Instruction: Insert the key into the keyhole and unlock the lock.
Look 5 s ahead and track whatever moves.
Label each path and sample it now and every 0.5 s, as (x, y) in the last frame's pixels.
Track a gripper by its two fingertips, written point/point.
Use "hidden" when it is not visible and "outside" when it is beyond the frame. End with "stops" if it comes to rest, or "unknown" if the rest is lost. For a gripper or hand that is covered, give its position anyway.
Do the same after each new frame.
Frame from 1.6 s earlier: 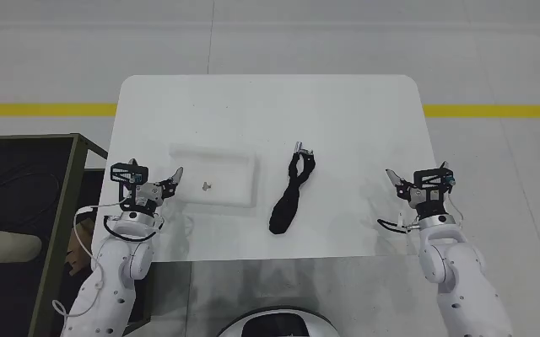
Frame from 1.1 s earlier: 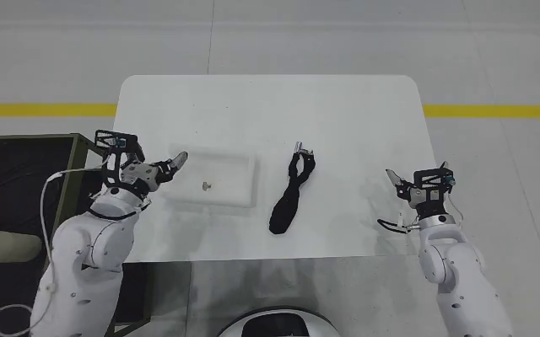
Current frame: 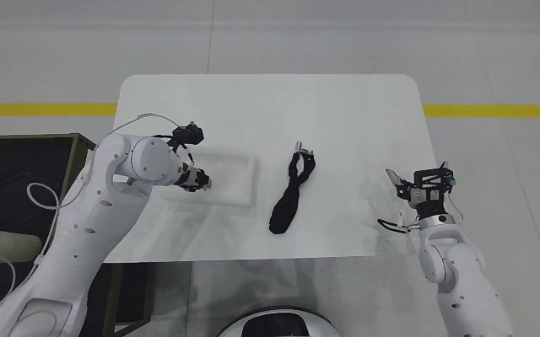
small silver key: (207, 186) (201, 180) (196, 176) (197, 179) (197, 166) stops
white foam block: (211, 176) (202, 169) (196, 166) (199, 175) stops
robot's left gripper: (197, 182)/(213, 184) (206, 185)/(206, 185) (195, 175)/(195, 175) (194, 176)/(194, 177) (197, 159)/(197, 159) (191, 162)/(191, 162) stops
robot's right gripper: (385, 171)/(441, 164) (385, 171)/(441, 164) (385, 171)/(441, 164) (385, 171)/(441, 164) (385, 171)/(441, 164) (385, 171)/(441, 164) (300, 185)/(343, 168) (273, 182)/(317, 169) (273, 182)/(317, 169) (271, 183)/(315, 169) (261, 170)/(305, 162)

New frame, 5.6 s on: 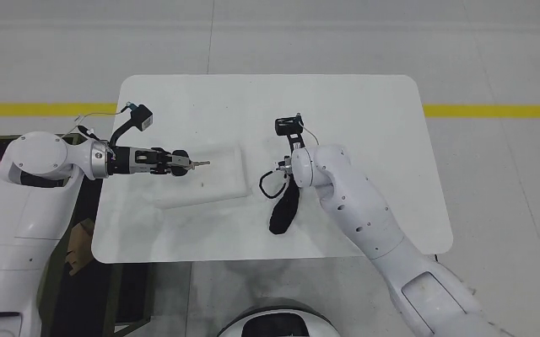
small silver key: (197, 163) (197, 163) (197, 163) (197, 163) (197, 163) (200, 164) (212, 167) (219, 173) (226, 178) stops
black chain lock: (291, 189) (296, 194) (300, 196) (300, 195) (288, 191) (272, 187) (273, 190) (269, 192) (266, 201) stops
robot's left gripper: (191, 162)/(191, 162) (191, 162)/(191, 162) (191, 162)/(191, 162) (191, 162)/(191, 162) (191, 162)/(191, 162) (191, 162)/(191, 162) (205, 167)/(205, 167) (214, 171)/(214, 171) (219, 175)/(218, 175) (217, 179)/(216, 178) (217, 174)/(217, 174)
robot's right gripper: (279, 165)/(300, 162) (289, 164)/(290, 163) (296, 161)/(297, 161) (296, 161)/(296, 161) (286, 167)/(287, 167) (269, 172)/(268, 172) (267, 175)/(267, 175) (266, 179)/(266, 179) (262, 189)/(261, 189) stops

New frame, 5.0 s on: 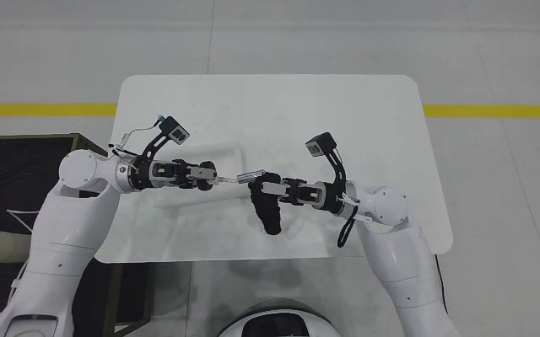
small silver key: (223, 179) (228, 168) (230, 168) (232, 170) (233, 174) (236, 176) (238, 172) (250, 158) (267, 139) (289, 132) (302, 128)
black chain lock: (266, 200) (269, 188) (269, 189) (268, 190) (268, 190) (268, 191) (268, 189) (275, 183) (288, 177) (289, 182) (289, 185)
robot's left gripper: (217, 174)/(217, 174) (222, 164)/(222, 164) (225, 162)/(225, 162) (229, 164)/(229, 164) (234, 170)/(234, 170) (236, 174)/(235, 174) (240, 164)/(240, 164) (237, 157)/(237, 158) (221, 142)/(229, 160) (215, 138)/(218, 166) (218, 144)/(220, 173)
robot's right gripper: (260, 188)/(260, 188) (266, 175)/(266, 175) (265, 176)/(264, 176) (265, 178)/(265, 178) (263, 179)/(263, 179) (264, 177)/(264, 177) (266, 178)/(266, 178) (273, 167)/(273, 167) (296, 148)/(296, 147) (302, 147)/(310, 146) (300, 151)/(320, 142)

